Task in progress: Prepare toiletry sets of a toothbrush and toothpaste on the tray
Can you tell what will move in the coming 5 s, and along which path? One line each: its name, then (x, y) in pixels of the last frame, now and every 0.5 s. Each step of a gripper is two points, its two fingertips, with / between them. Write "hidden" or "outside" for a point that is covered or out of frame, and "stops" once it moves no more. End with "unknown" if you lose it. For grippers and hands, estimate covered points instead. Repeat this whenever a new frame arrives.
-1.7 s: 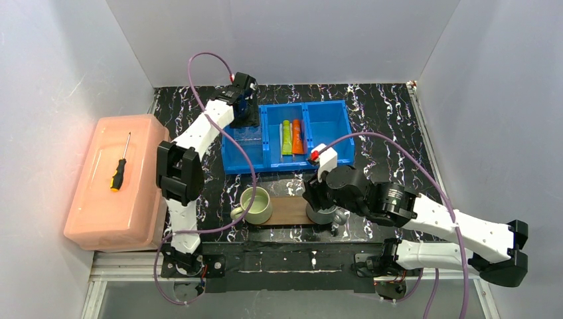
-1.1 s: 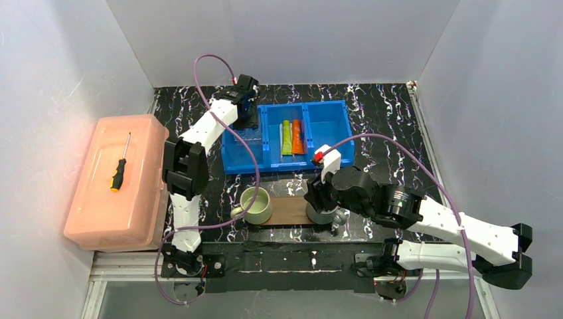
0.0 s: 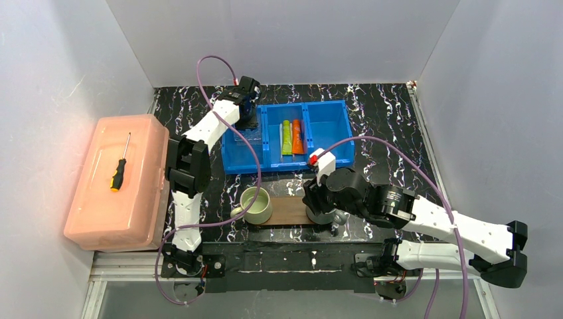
clear plastic holder: (248, 135) (245, 129) (241, 124) (238, 119) (244, 132) (253, 147) (272, 164) (278, 176) (283, 188) (286, 197) (287, 200)
robot's left gripper: (246, 129)/(250, 129) (246, 131)/(249, 131) (244, 130)/(246, 130) (235, 119)/(238, 119) (235, 129)/(238, 128) (250, 151)/(253, 151) (270, 168)/(273, 169) (288, 177)/(291, 177) (279, 194)/(282, 194) (282, 201)/(285, 201) (286, 204)/(289, 204)
robot's right gripper: (302, 200)/(314, 190) (301, 200)/(313, 191) (301, 200)/(313, 191) (301, 200)/(314, 189) (311, 190)/(326, 180) (333, 167)/(352, 162) (340, 158)/(359, 155) (341, 161)/(359, 160) (340, 165)/(359, 163) stops

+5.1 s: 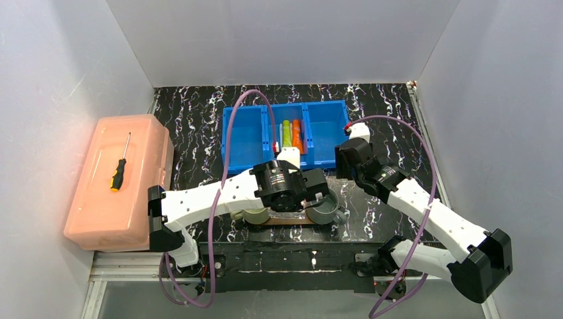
robot's left gripper: (285, 204)/(288, 204) (285, 203)/(288, 203) (286, 202)/(289, 202) (289, 205)/(292, 205) (289, 206)/(292, 206) (289, 207)/(291, 207) (289, 208)/(292, 208) (288, 208)/(293, 208) (287, 208)/(294, 208) (286, 207)/(297, 208) (291, 198)/(303, 200)

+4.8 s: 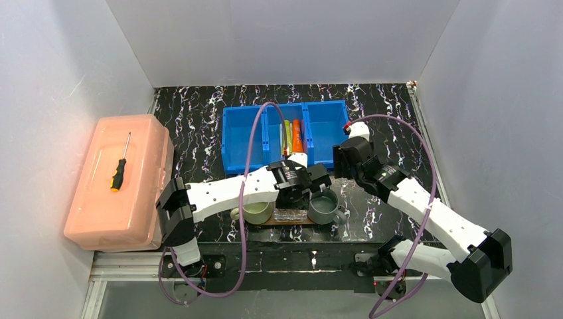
lime green toothpaste tube: (286, 137) (286, 137) (286, 137) (286, 137) (286, 137) (286, 137) (286, 137) (286, 137) (286, 137) (289, 131) (296, 130)
robot's left gripper: (288, 205)/(298, 207) (287, 191)/(304, 195) (259, 170)/(285, 179) (239, 177)/(265, 193) (233, 183)/(257, 200) (231, 185)/(254, 201) stops
robot's right gripper: (338, 165)/(359, 163) (333, 152)/(355, 150) (315, 139)/(334, 135) (285, 145)/(302, 141) (273, 142)/(289, 138) (276, 138)/(290, 135) (279, 137)/(293, 135) (279, 137)/(292, 136) (282, 137)/(289, 136) (284, 135)/(290, 134) (289, 123)/(294, 122)

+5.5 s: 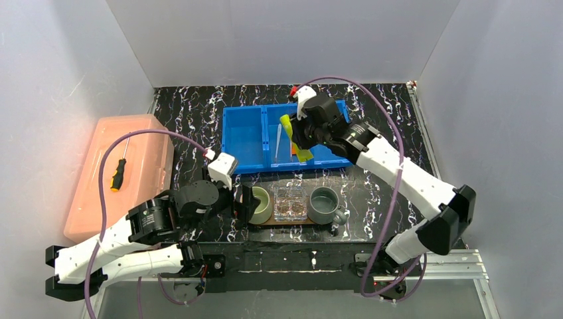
lime green toothpaste tube: (296, 138) (293, 166) (289, 187) (283, 198) (280, 198) (279, 199) (272, 199) (261, 194) stops
robot's left gripper: (236, 187)/(260, 200) (247, 190)/(269, 199) (253, 187)/(270, 186) (258, 191)/(269, 185) (262, 195)/(268, 192) (264, 196)/(267, 194) (255, 196)/(258, 195) (240, 193)/(243, 193) (238, 193)/(240, 193) (240, 192)/(241, 192) (242, 193)/(243, 194)
robot's right gripper: (292, 138)/(297, 136) (287, 177)/(290, 172) (286, 192)/(289, 186) (278, 198)/(280, 191) (276, 198)/(278, 191) (275, 202)/(278, 191) (276, 190)/(285, 174) (277, 177)/(290, 167) (277, 186)/(285, 176) (278, 196)/(280, 184) (277, 197)/(277, 188)

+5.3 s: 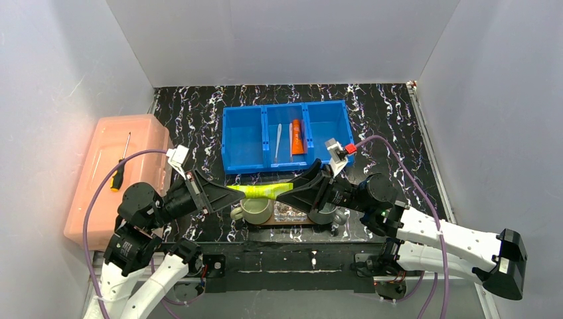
lime green toothpaste tube: (261, 190) (260, 191) (259, 192) (263, 188) (276, 176) (289, 177) (295, 186) (293, 186) (289, 188) (286, 191) (283, 193)
robot's left gripper: (243, 194)/(244, 194) (243, 196)/(244, 197) (240, 195)/(247, 199) (219, 194)/(237, 199) (211, 196)/(233, 201) (214, 201)/(236, 206) (217, 198)/(239, 203) stops
robot's right gripper: (277, 197)/(277, 188) (276, 193)/(276, 193) (275, 196)/(275, 196) (278, 182)/(278, 182) (287, 172)/(287, 171) (296, 176)/(296, 176) (298, 183)/(298, 183) (293, 183)/(293, 183) (290, 184)/(290, 184) (286, 187)/(286, 187) (283, 190)/(284, 189)

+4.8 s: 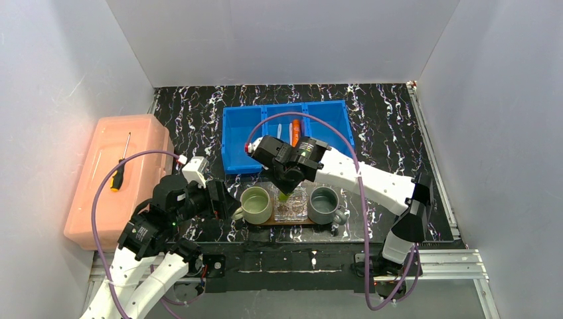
robot's right gripper: (285, 188)/(286, 188) (283, 191)/(283, 190) (283, 192)/(283, 191) (281, 192)/(284, 188) (271, 178)/(279, 170) (273, 152)/(284, 145) (279, 146)/(289, 140) (282, 145)/(293, 139) (289, 139)/(300, 134) stops

